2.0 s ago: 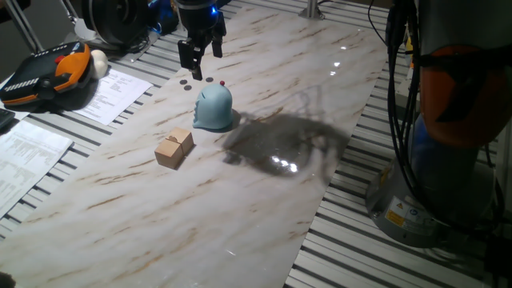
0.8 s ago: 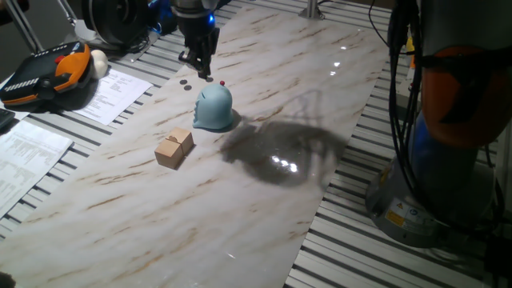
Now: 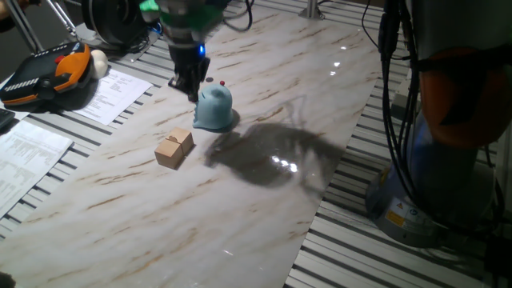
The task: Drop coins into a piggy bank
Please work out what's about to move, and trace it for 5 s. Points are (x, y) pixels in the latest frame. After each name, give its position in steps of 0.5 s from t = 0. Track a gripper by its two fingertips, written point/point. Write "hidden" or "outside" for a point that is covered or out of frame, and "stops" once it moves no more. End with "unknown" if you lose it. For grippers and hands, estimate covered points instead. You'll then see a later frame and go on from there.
gripper: (192, 101)/(192, 101) (188, 113)/(190, 112) (182, 122)/(185, 120) (176, 129)/(183, 122) (174, 135)/(180, 128) (173, 135)/(180, 128) (173, 134)/(180, 127) (175, 133)/(179, 128) (177, 131)/(177, 131) stops

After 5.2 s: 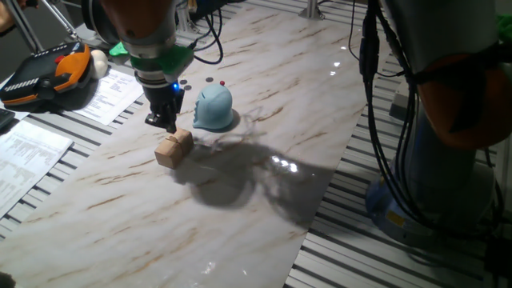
gripper: (171, 129)/(171, 129) (168, 131)/(168, 131) (167, 132)/(169, 130) (166, 133)/(171, 128) (164, 134)/(172, 127) (168, 137)/(174, 130) (168, 139)/(175, 132) (170, 138)/(172, 135) (170, 138)/(172, 135) (170, 138)/(172, 135) (171, 133)/(171, 133)

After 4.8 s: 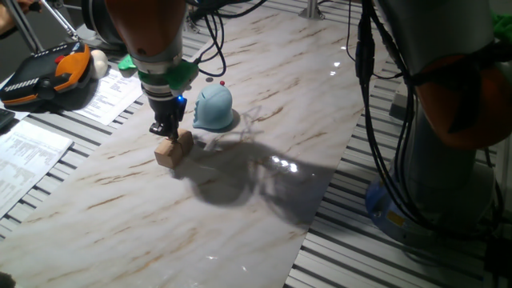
small metal coin: (174, 140) (174, 129) (182, 106) (189, 100) (193, 97) (196, 95) (198, 94) stops
gripper: (171, 136)/(171, 135) (172, 125)/(172, 125) (179, 102)/(180, 102) (185, 95)/(185, 95) (190, 92)/(190, 91) (192, 90)/(192, 90) stops

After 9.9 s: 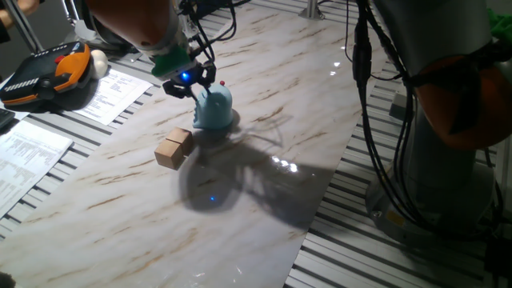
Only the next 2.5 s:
gripper: (194, 96)/(206, 91) (190, 92)/(203, 85) (186, 93)/(187, 92) (180, 99)/(180, 99) (179, 105)/(179, 105) (182, 105)/(182, 105)

